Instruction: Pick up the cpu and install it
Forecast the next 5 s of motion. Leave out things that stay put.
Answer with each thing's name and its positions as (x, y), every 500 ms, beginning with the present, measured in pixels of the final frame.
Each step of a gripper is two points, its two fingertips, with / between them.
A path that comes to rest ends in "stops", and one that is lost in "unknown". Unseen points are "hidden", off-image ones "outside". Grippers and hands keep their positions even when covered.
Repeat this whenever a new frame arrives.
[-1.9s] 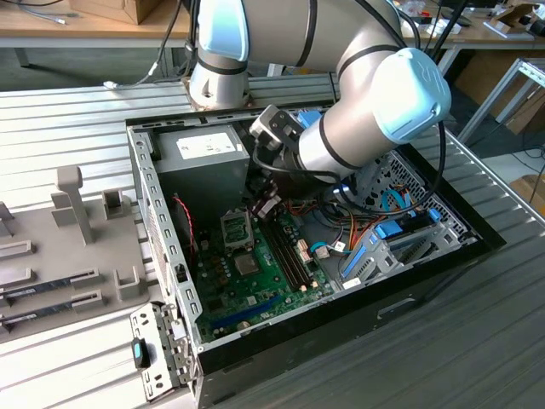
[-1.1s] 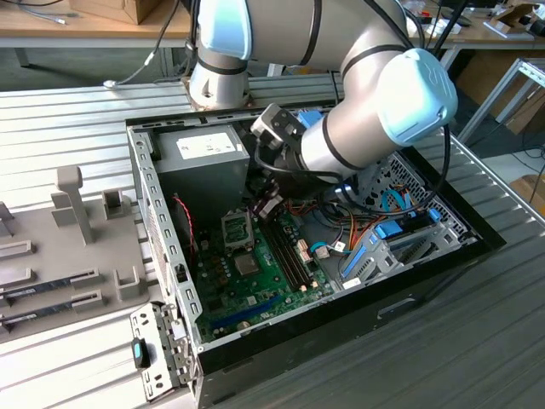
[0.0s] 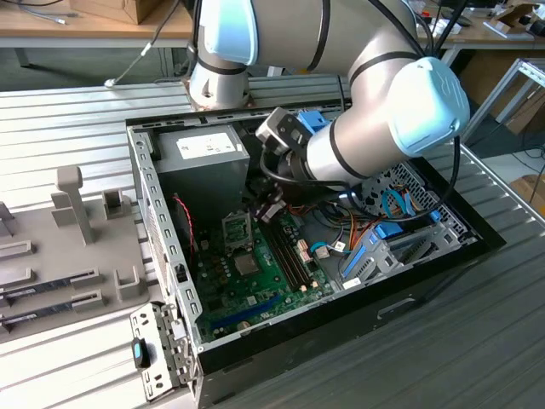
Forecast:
gripper: (253, 208)/(253, 208) (255, 211)/(255, 211) (256, 212)/(256, 212) (257, 214)/(257, 215) (257, 215)/(257, 216) (258, 216)/(258, 216) (259, 214)/(258, 214) (259, 212)/(259, 213) (258, 213)/(258, 213) (260, 216)/(260, 217) (261, 218)/(260, 218)

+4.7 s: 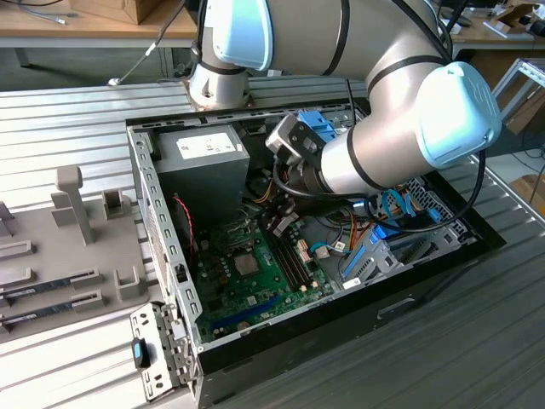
metal CPU socket cover: (240, 236) (240, 237) (240, 238) (241, 241) (243, 252) (244, 263) stops
gripper: (260, 217)/(260, 217) (261, 218)/(261, 218) (262, 220)/(262, 220) (263, 222)/(263, 222) (263, 223)/(263, 223) (263, 223)/(263, 223) (263, 224)/(263, 224) (264, 229)/(264, 230) (265, 231)/(265, 231) (269, 227)/(269, 228) (273, 226)/(273, 226)

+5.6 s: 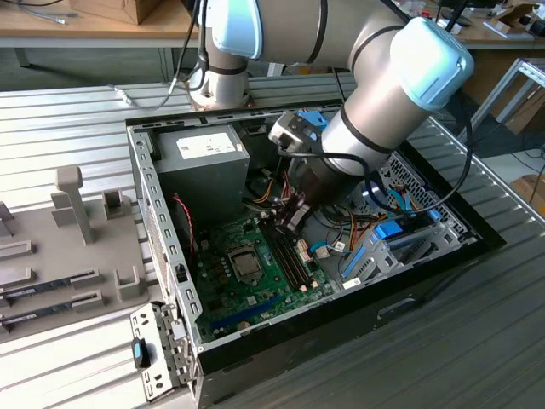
gripper: (276, 232)/(276, 233) (273, 227)/(273, 227) (274, 227)/(274, 227) (283, 226)/(283, 226) (293, 225)/(293, 225) (293, 225)/(293, 225) (290, 219)/(290, 219) (289, 214)/(289, 214) (291, 209)/(291, 209) (289, 209)/(289, 210) (286, 209)/(286, 209)

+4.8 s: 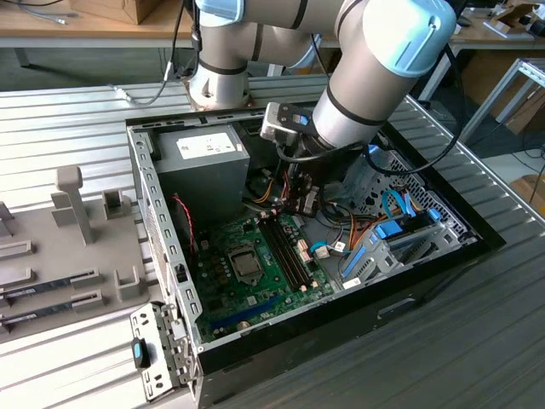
gripper: (288, 210)/(288, 210) (282, 207)/(282, 208) (273, 206)/(273, 206) (265, 207)/(265, 207) (262, 209)/(262, 209) (258, 211)/(258, 212) (255, 212)/(255, 213) (255, 216)/(255, 216) (256, 217)/(256, 218) stops

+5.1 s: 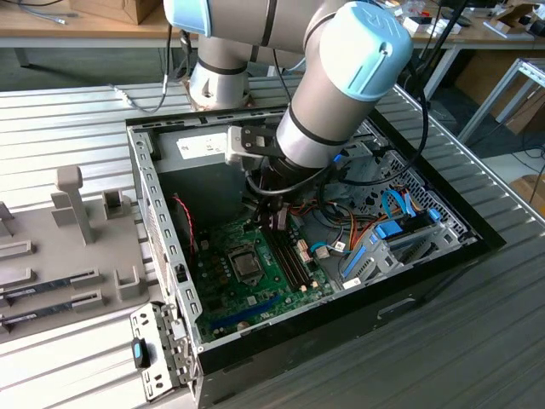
gripper: (258, 222)/(258, 222) (260, 225)/(260, 226) (261, 228)/(261, 228) (262, 230)/(262, 230) (263, 235)/(264, 236) (266, 240)/(266, 241) (268, 246)/(268, 246) (270, 250)/(270, 250) (272, 253)/(272, 254) (272, 256)/(272, 256) (272, 258)/(272, 258)

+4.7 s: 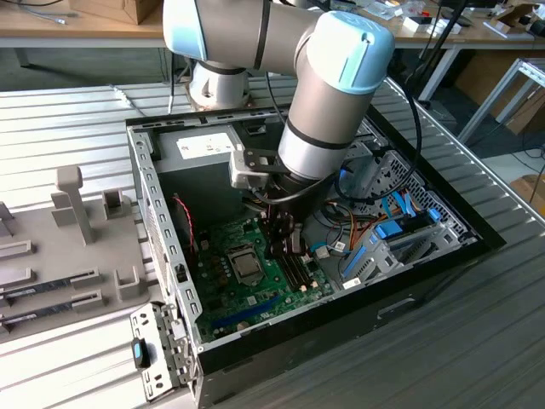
gripper: (272, 257)/(272, 257) (272, 258)/(272, 259) (271, 260)/(272, 260) (271, 263)/(271, 263) (271, 265)/(272, 266) (271, 268)/(271, 269) (272, 271)/(272, 271) (276, 272)/(276, 272) stops

